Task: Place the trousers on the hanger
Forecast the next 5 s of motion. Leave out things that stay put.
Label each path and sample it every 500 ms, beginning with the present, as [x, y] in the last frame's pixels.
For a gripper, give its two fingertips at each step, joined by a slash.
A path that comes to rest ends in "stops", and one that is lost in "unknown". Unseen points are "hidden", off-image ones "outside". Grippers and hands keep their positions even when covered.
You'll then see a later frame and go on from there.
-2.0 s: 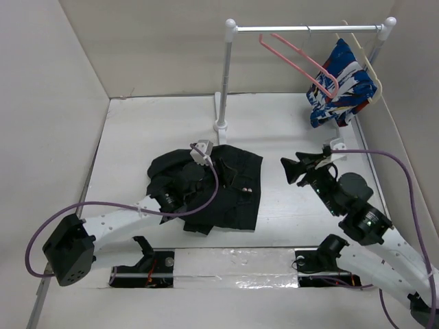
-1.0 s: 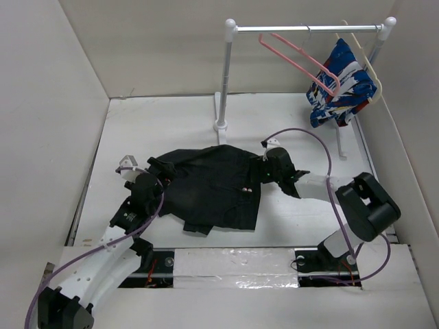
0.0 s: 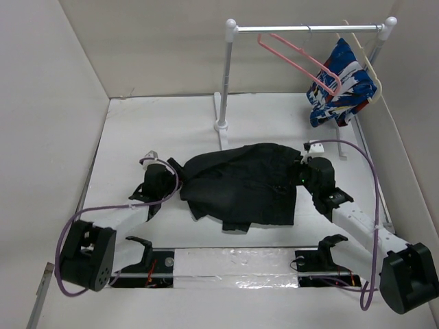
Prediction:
black trousers: [241, 185] [230, 168] [218, 154] [236, 175] [241, 180] [242, 179] [243, 178] [245, 178] [237, 172] [245, 176] [250, 172]
robot's left gripper: [174, 183]/[189, 172] [182, 164]/[184, 163] [130, 112]/[145, 102] [185, 160]/[202, 155] [165, 187]/[177, 177] [173, 197]/[186, 188] [188, 196]/[203, 193] [189, 192]/[191, 192] [114, 125]/[116, 123] [135, 126]/[137, 124] [122, 134]/[127, 120]
robot's right gripper: [288, 168]/[288, 168] [288, 166]/[288, 166] [298, 156]/[298, 156] [314, 166]/[314, 166] [313, 162]/[313, 162] [310, 161]/[310, 161] [309, 160]/[309, 160] [313, 158]/[313, 158] [325, 159]/[325, 159] [330, 160]/[330, 160] [332, 152]/[332, 152]

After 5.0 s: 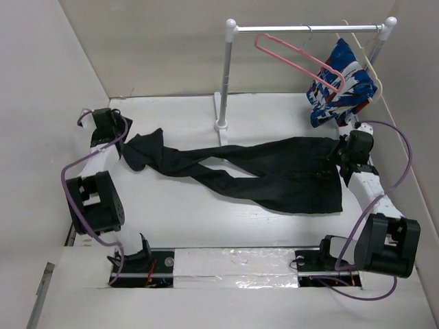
black trousers: [250, 172] [251, 171] [251, 171] [249, 166] [247, 163] [247, 161] [247, 162] [240, 173] [230, 178] stops
robot's left gripper: [123, 135]/[129, 121] [149, 138]/[162, 126] [154, 138]/[162, 134] [136, 105]/[137, 104] [136, 132]/[148, 118] [136, 169]/[147, 153] [140, 158]/[141, 156] [103, 141]/[113, 129] [121, 143]/[133, 133] [141, 146]/[150, 138] [148, 138]/[149, 137]
robot's right gripper: [332, 152]/[332, 152] [322, 141]/[336, 146] [298, 152]/[311, 152] [267, 170]/[267, 170] [233, 199]/[244, 189] [226, 204]/[237, 193] [238, 194]/[238, 194] [246, 206]/[252, 200] [265, 187]/[265, 187] [258, 195]/[258, 195] [256, 193]/[264, 188]

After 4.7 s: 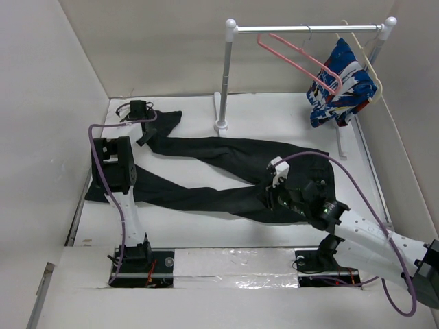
robot's left gripper: [145, 141]/[151, 136] [141, 123]/[143, 121] [139, 126]/[140, 125] [125, 143]/[138, 133] [123, 151]/[134, 142] [127, 148]/[128, 147] [106, 109]/[107, 107] [113, 123]/[114, 121] [114, 124]/[115, 123] [100, 129]/[102, 127] [97, 115]/[98, 114]
robot's right gripper: [257, 195]/[260, 193] [245, 188]/[255, 182] [220, 171]/[227, 165] [237, 173]/[237, 173] [243, 173]/[252, 167] [256, 169]/[263, 165] [293, 161]/[310, 163] [326, 164]/[342, 177] [317, 168]/[317, 168] [336, 169]/[336, 169] [336, 168]/[336, 168]

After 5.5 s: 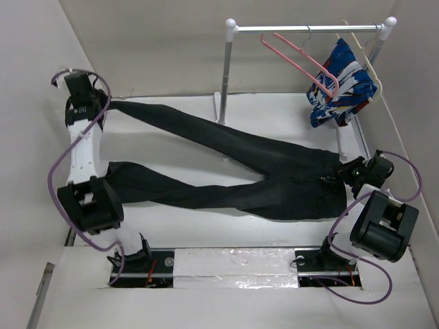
black trousers: [237, 171] [237, 174] [235, 174] [233, 173] [233, 173] [233, 172] [221, 174] stops
robot's left gripper: [104, 100]/[105, 98] [114, 160]/[119, 153] [118, 143]/[127, 131] [117, 172]/[119, 168] [127, 200]/[131, 189] [125, 200]/[125, 199] [100, 163]/[100, 161] [108, 174]/[108, 172] [103, 163]/[104, 160] [107, 161]/[111, 156] [107, 179]/[108, 177]
robot's right gripper: [336, 166]/[336, 166] [338, 160]/[338, 160] [327, 146]/[339, 156] [270, 167]/[270, 167] [242, 170]/[245, 168] [246, 171]/[249, 169] [246, 171]/[249, 169] [255, 165]/[255, 165] [283, 163]/[294, 162] [289, 164]/[301, 164] [290, 164]/[290, 164]

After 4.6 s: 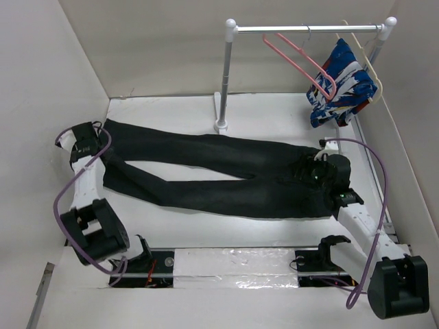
robot's left gripper: [101, 166]/[108, 155] [108, 187]/[109, 185] [110, 178]/[111, 173] [116, 169]/[119, 162] [115, 170]/[118, 161] [120, 163]/[120, 161] [111, 148]/[111, 147] [112, 162]/[115, 157] [125, 150]/[126, 149] [145, 144]/[152, 138] [136, 120]/[138, 119]
robot's right gripper: [288, 164]/[300, 165] [289, 165]/[289, 165] [278, 171]/[278, 171] [274, 171]/[274, 171] [271, 173]/[271, 173] [266, 174]/[266, 174] [267, 170]/[267, 170] [266, 172]/[266, 172] [262, 174]/[262, 174] [256, 177]/[256, 177] [253, 169]/[253, 169]

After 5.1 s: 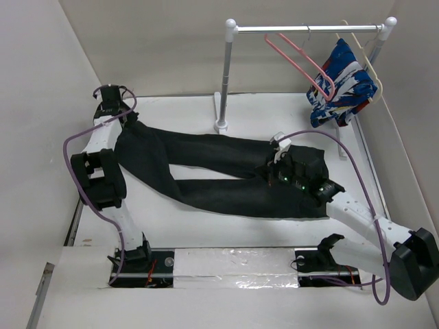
black trousers: [224, 173] [224, 173] [224, 173] [224, 173] [222, 173] [217, 172] [210, 174] [220, 175] [230, 173] [227, 170] [228, 168]
robot's left gripper: [135, 121]/[137, 120] [139, 136]/[142, 133] [138, 138]/[142, 133] [139, 137]/[140, 136] [133, 133]/[134, 131] [96, 135]/[97, 133] [73, 160]/[74, 158] [89, 160]/[91, 158] [99, 164]/[100, 163] [95, 165]/[96, 164] [102, 149]/[103, 147]
robot's right gripper: [253, 169]/[253, 169] [252, 171]/[252, 171] [250, 173]/[250, 173] [250, 174]/[250, 174] [251, 172]/[251, 172] [296, 161]/[314, 164] [321, 173]/[336, 185] [325, 174]/[325, 174] [340, 167]/[340, 167] stops

